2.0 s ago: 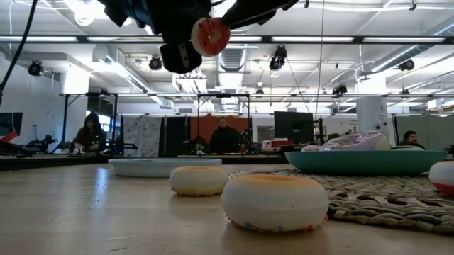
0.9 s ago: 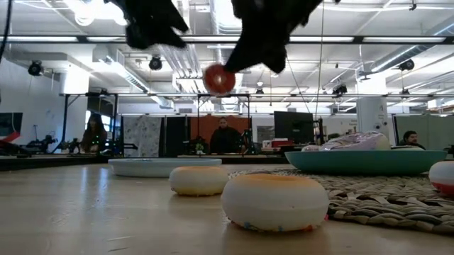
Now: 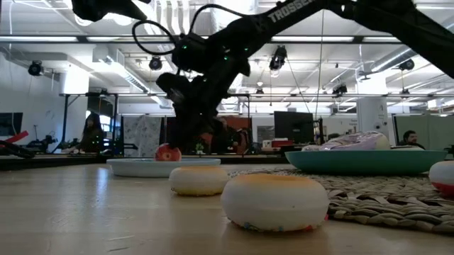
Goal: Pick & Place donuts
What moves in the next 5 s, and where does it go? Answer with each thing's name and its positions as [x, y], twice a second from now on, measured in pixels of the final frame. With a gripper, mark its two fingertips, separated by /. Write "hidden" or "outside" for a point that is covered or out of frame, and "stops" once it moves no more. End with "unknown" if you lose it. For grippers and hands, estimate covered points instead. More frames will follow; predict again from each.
red-frosted donut: [168, 154] [170, 153] [167, 152] [163, 150] [171, 155] [174, 157] [179, 161] stops
robot's left gripper: [145, 13]/[148, 0] [129, 15]/[132, 4] [128, 17]/[132, 6] [127, 19]/[130, 8] [126, 21]/[129, 11] [125, 22]/[128, 13] [123, 28]/[126, 19] [122, 29]/[126, 20] [125, 28]/[129, 19] stops
robot's right gripper: [172, 145]/[172, 145] [173, 144]/[177, 144] [175, 149]/[175, 149] [169, 143]/[169, 143] [179, 158]/[180, 159] [177, 152]/[182, 154] [192, 151]/[197, 152] [202, 102]/[203, 104] [327, 48]/[317, 54] outside outside

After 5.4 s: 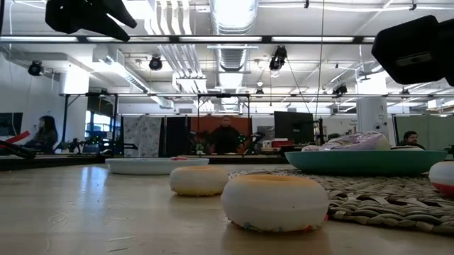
pink-frosted donut: [453, 178] [438, 178] [332, 111] [228, 36] [191, 17] [181, 16] [183, 24] [184, 24] [182, 28] [163, 55] [143, 100]
robot's left gripper: [128, 34]/[134, 25] [128, 35]/[134, 25] [128, 35]/[134, 25] [158, 10]/[163, 2] [171, 20]/[179, 18] [171, 22]/[180, 20] [176, 23]/[185, 20] [180, 28]/[187, 26] [182, 31]/[182, 31] [164, 49]/[164, 49] [131, 122]/[131, 122]
robot's right gripper: outside outside [376, 105]/[376, 105] [227, 36]/[227, 37] [187, 14]/[187, 14] [179, 9]/[179, 10] [181, 20]/[181, 21] [182, 19]/[182, 20] [178, 16]/[179, 23] [183, 14]/[188, 39] [248, 24]/[258, 43]

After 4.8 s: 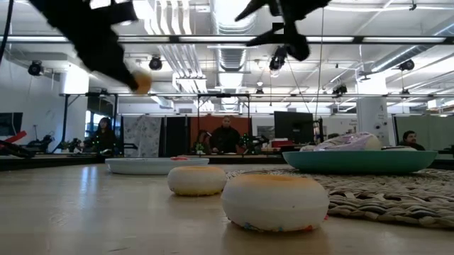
pink-frosted donut: [140, 81] [148, 127] [151, 150] [158, 160] stops
yellow-frosted donut: [197, 181] [197, 181] [197, 181] [197, 181] [197, 181] [197, 181] [197, 181] [197, 181] [197, 181] [193, 178] [178, 110]
robot's left gripper: [137, 86]/[137, 86] [141, 140]/[141, 140] [147, 144]/[148, 145] [158, 142]/[159, 142] [159, 100]/[159, 99] [121, 71]/[120, 67] [110, 60]/[108, 56] [112, 51]/[110, 47] [111, 56]/[108, 53] [109, 59]/[107, 56] [107, 62]/[105, 60]
robot's right gripper: [233, 26]/[243, 47] [250, 22]/[260, 41] [250, 25]/[260, 43] [253, 31]/[263, 48] [265, 31]/[272, 51] [268, 47]/[260, 70] [188, 114]/[192, 128] [159, 155]/[176, 150] [185, 177]/[199, 166] [187, 193]/[197, 188] [166, 93]/[167, 93]

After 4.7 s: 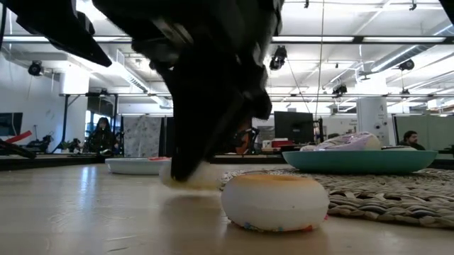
yellow-frosted donut: [191, 175] [169, 67] [189, 41] [192, 39] [193, 39] [193, 41] [192, 45] [173, 85] [169, 138] [179, 158] [182, 162]
robot's left gripper: [107, 62]/[105, 59] [117, 50]/[116, 48] [146, 19]/[147, 18] [177, 35]/[181, 32] [187, 48]/[191, 45] [187, 44]/[193, 41] [190, 44]/[190, 44] [170, 78]/[170, 78] [157, 145]/[157, 145] [175, 159]/[173, 161] [164, 136]/[159, 140]
robot's right gripper: [181, 175]/[184, 174] [160, 62]/[160, 62] [188, 37]/[188, 38] [191, 35]/[191, 36] [191, 36]/[191, 37] [191, 37]/[191, 37] [189, 37]/[189, 42] [194, 27]/[204, 52] outside/[258, 18] [242, 5]/[254, 28] outside/[256, 24]

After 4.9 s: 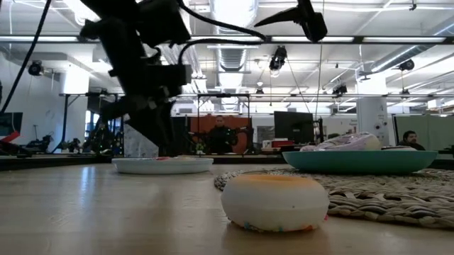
white donut with sprinkles: [275, 203] [275, 203] [275, 203] [275, 203] [268, 205] [270, 205] [252, 179] [185, 101] [152, 43] [148, 26] [150, 25]
robot's left gripper: [172, 143]/[167, 148] [137, 85]/[133, 83] [119, 72]/[115, 68] [116, 75]/[112, 71] [107, 94]/[103, 90] [111, 87]/[107, 83] [111, 82]/[107, 78] [105, 50]/[100, 45] [110, 15]/[108, 12] [129, 26]/[132, 24] [140, 28]/[143, 26]
robot's right gripper: [241, 2]/[253, 26] [274, 22]/[289, 59] [269, 41]/[282, 85] [317, 158]/[299, 159] [291, 191]/[281, 174] [277, 243]/[267, 212] [237, 217]/[238, 216] [152, 79]/[153, 79] [153, 35]/[153, 35] [150, 20]/[150, 20] [150, 21]/[151, 21]

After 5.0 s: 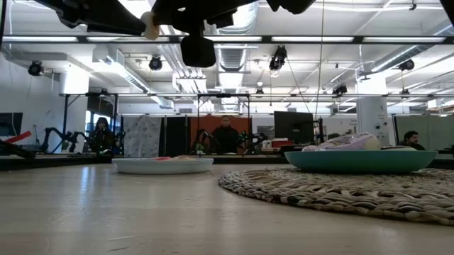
white donut with sprinkles: [150, 25] [151, 28] [152, 29] [149, 27] [136, 71] [131, 111] [141, 146] [145, 158] stops
robot's left gripper: [140, 28]/[143, 26] [144, 28]/[149, 26] [147, 30]/[152, 29] [150, 24]/[150, 24] [137, 41]/[137, 41] [135, 116]/[135, 116] [140, 147]/[140, 147] [142, 149]/[142, 151] [139, 117]/[140, 116] [118, 74]/[115, 62] [118, 23]/[110, 3]
robot's right gripper: [150, 21]/[151, 21] [152, 23]/[152, 24] [152, 24]/[152, 24] [146, 20]/[146, 24] [164, 26]/[175, 44] [206, 1]/[219, 18] [204, 2]/[217, 19] [206, 6]/[219, 22] [207, 9]/[220, 25] [258, 39]/[272, 51] outside/[272, 0]

